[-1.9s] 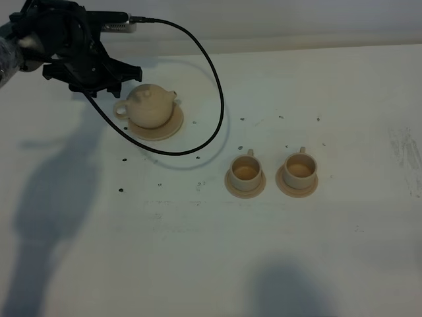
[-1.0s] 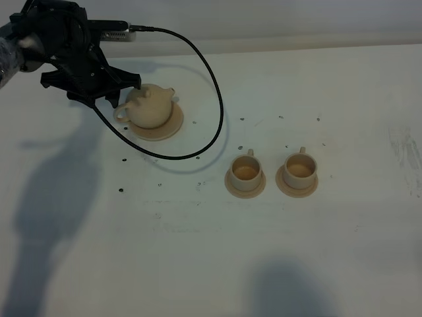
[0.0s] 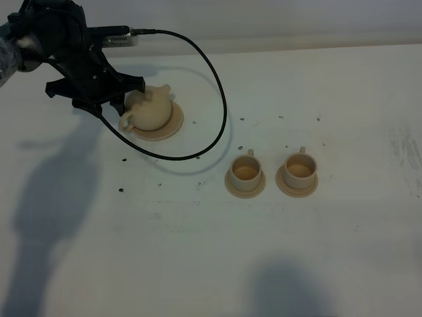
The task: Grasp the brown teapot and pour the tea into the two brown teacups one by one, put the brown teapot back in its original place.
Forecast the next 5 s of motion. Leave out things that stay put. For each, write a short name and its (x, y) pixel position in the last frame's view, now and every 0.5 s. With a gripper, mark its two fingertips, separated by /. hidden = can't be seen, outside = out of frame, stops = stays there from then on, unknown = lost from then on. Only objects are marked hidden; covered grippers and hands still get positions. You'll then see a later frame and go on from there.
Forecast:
black robot gripper: (98, 117)/(122, 116) (95, 116)/(118, 116) (92, 100)/(116, 103) (113, 115)/(134, 121) (105, 118)/(126, 127) (107, 121)/(126, 132) (106, 127)/(124, 139) (102, 125)/(120, 138) (108, 123)/(124, 134) (115, 120)/(126, 127) (120, 121)/(130, 127)

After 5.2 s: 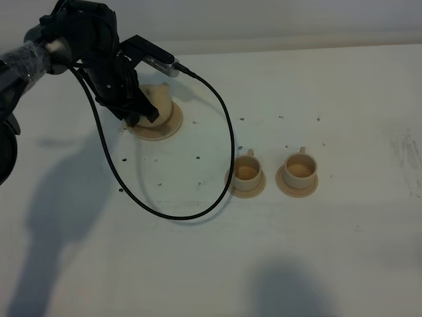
brown teapot: (150, 106) (149, 107) (148, 108) (148, 108) (148, 108) (148, 108) (152, 107) (163, 103) (174, 99) (192, 107) (205, 113)
black robot gripper: (123, 121)/(131, 127) (124, 125)/(134, 132) (123, 127)/(133, 134) (122, 126)/(133, 132) (123, 126)/(131, 130) (123, 125)/(131, 130) (127, 124)/(135, 128) (136, 119)/(143, 123) (146, 114)/(152, 118) (160, 120)/(166, 124) (169, 123)/(175, 128)

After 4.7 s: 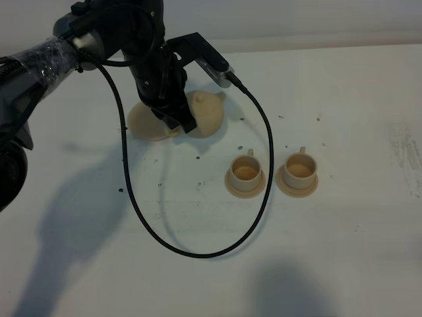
brown teapot: (201, 114) (208, 112) (207, 129) (200, 136) (193, 139) (189, 147) (191, 144) (194, 142) (202, 144) (206, 142) (208, 140)
black robot gripper: (167, 125)/(173, 129) (171, 122)/(177, 127) (166, 132)/(171, 138) (161, 133)/(164, 139) (154, 132)/(157, 138) (152, 135)/(153, 141) (156, 130)/(157, 137) (160, 126)/(160, 133) (171, 124)/(170, 132) (177, 120)/(176, 127) (182, 115)/(180, 122)

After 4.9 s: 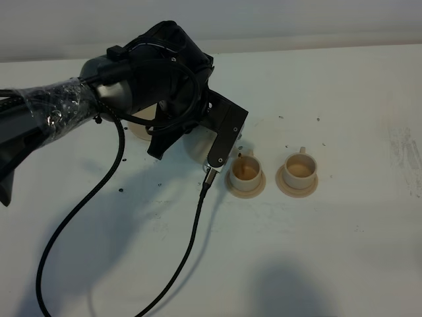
brown teapot: (208, 140) (209, 139) (209, 137) (209, 136) (210, 134) (211, 132) (213, 130) (215, 128) (214, 129) (212, 127) (214, 125)
black robot gripper: (182, 116)/(180, 123) (184, 113)/(182, 120) (185, 111)/(183, 118) (186, 109)/(183, 116) (188, 107)/(185, 113) (189, 104)/(187, 110) (193, 101)/(189, 108) (196, 99)/(192, 106) (196, 98)/(192, 104) (196, 96)/(192, 102) (198, 94)/(194, 100)

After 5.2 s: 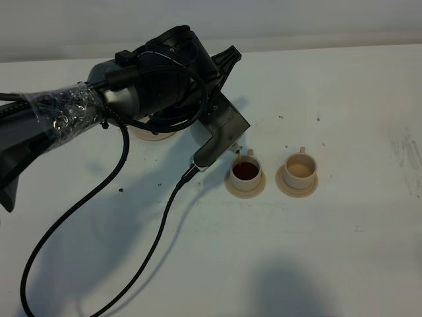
brown teapot: (215, 124) (218, 121) (222, 119) (222, 118) (222, 117) (220, 123) (218, 137) (215, 150) (202, 166) (201, 177) (202, 157)
black robot gripper: (199, 93)/(195, 99) (204, 90)/(199, 95) (208, 87)/(203, 92) (209, 86)/(204, 92) (209, 85)/(205, 91) (204, 95)/(200, 101) (192, 118)/(191, 125) (181, 141)/(181, 148) (164, 164)/(168, 170) (163, 181)/(167, 187) (163, 164)/(167, 170)

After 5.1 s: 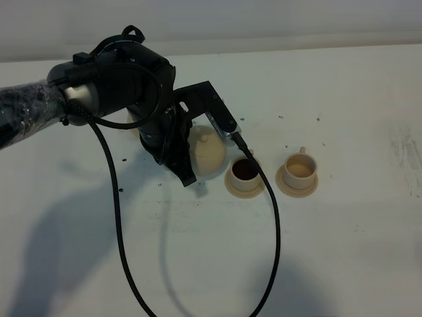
brown teapot: (202, 151) (191, 164) (193, 146) (207, 130) (230, 123) (253, 117) (265, 115) (274, 118) (267, 122) (268, 124) (270, 126)
black robot gripper: (162, 158)/(167, 164) (152, 171)/(157, 178) (152, 155)/(157, 161) (166, 125)/(168, 132) (191, 114)/(192, 121) (216, 103)/(216, 110) (231, 96)/(229, 104) (243, 94)/(240, 102) (240, 95)/(236, 102) (244, 95)/(241, 101) (249, 95)/(245, 100)

